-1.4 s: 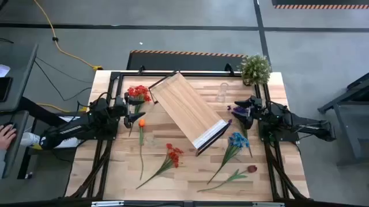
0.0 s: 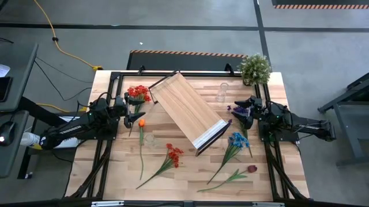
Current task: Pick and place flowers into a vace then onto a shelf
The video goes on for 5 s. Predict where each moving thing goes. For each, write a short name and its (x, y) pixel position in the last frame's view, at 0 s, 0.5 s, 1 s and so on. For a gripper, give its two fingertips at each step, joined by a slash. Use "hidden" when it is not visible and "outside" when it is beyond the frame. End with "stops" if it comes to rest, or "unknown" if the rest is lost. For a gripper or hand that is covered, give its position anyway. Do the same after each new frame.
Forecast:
robot's left gripper: (145, 102)/(145, 114) (145, 102)/(145, 114) (145, 102)/(145, 114) (138, 97)/(132, 103) (107, 86)/(98, 99) (108, 85)/(102, 95) (110, 85)/(104, 94) (107, 79)/(104, 87) (103, 73)/(111, 78) (111, 79)/(122, 83) (113, 79)/(125, 83)
robot's right gripper: (231, 112)/(233, 102) (231, 112)/(233, 102) (231, 112)/(233, 102) (254, 99)/(248, 90) (288, 96)/(280, 83) (296, 89)/(290, 75) (294, 84)/(288, 72) (295, 82)/(289, 70) (294, 82)/(288, 71) (292, 83)/(286, 71) (291, 83)/(286, 71)

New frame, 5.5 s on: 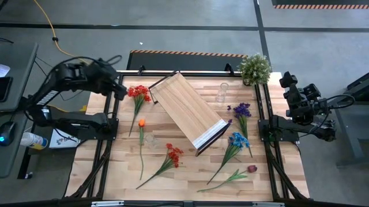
robot's left gripper: (117, 89)/(129, 93) (122, 98)/(133, 102) (125, 105)/(136, 108) (129, 110)/(139, 114) (129, 113)/(139, 117) (130, 111)/(141, 114) (132, 112)/(142, 116) (133, 112)/(142, 115) (133, 113)/(136, 114) stops

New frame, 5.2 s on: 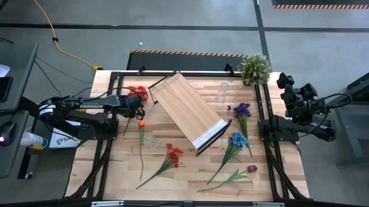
red flower bunch: (136, 100) (130, 92) (121, 69) (116, 61) (113, 56) (118, 54) (124, 54) (137, 61) (147, 71) (145, 84) (141, 94)
robot's left gripper: (131, 113)/(133, 113) (129, 107)/(130, 107) (120, 87)/(122, 87) (114, 77)/(116, 77) (115, 77)/(116, 77) (124, 73)/(125, 74) (126, 74)/(128, 75) (139, 79)/(140, 80) (146, 90)/(147, 92) (147, 107)/(147, 108) (143, 116)/(143, 118)

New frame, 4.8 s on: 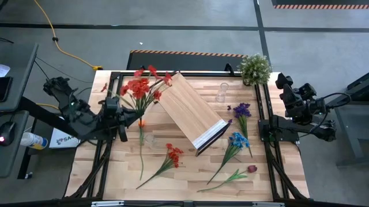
red flower bunch: (142, 93) (139, 95) (137, 97) (139, 97) (140, 99) (140, 101) (144, 101) (149, 100) (152, 98) (154, 97) (157, 95)
robot's left gripper: (144, 112)/(145, 114) (140, 116)/(141, 118) (139, 114)/(140, 116) (140, 114)/(141, 116) (141, 116)/(143, 118) (143, 118)/(144, 120) (147, 116)/(149, 118) (149, 114)/(152, 116) (152, 117)/(154, 119) (153, 115)/(155, 117) (153, 112)/(156, 114)

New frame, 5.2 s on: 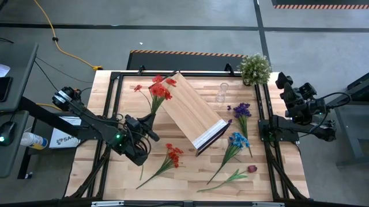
red flower bunch: (158, 95) (160, 95) (159, 94) (160, 93) (162, 89) (164, 82) (164, 77) (165, 72) (174, 74) (183, 76) (193, 81)
robot's left gripper: (154, 112)/(156, 113) (154, 113)/(156, 114) (154, 112)/(155, 113) (155, 112)/(157, 113) (157, 106)/(158, 107) (158, 103)/(159, 104) (158, 101)/(160, 102) (158, 94)/(160, 95) (163, 95)/(165, 95) (172, 96)/(174, 97) (182, 99)/(184, 102)
robot's right gripper: (284, 82)/(279, 72) (284, 82)/(279, 72) (284, 82)/(279, 72) (284, 83)/(278, 73) (285, 85)/(278, 74) (285, 85)/(278, 74) (285, 85)/(278, 74) (283, 86)/(276, 75) (272, 89)/(265, 80) (268, 92)/(261, 83) (268, 93)/(260, 84)

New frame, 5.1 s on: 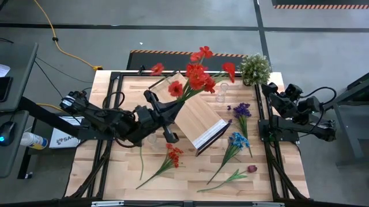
red flower bunch: (195, 81) (198, 85) (197, 88) (198, 91) (199, 106) (194, 106) (188, 106) (178, 103) (164, 96) (162, 100) (160, 103)
robot's left gripper: (182, 100)/(184, 102) (184, 103)/(186, 106) (184, 105)/(185, 108) (186, 110)/(187, 113) (188, 123)/(189, 125) (180, 125)/(181, 127) (178, 123)/(179, 125) (166, 119)/(167, 121) (155, 112)/(156, 114) (151, 113)/(152, 115) (152, 117)/(152, 119)

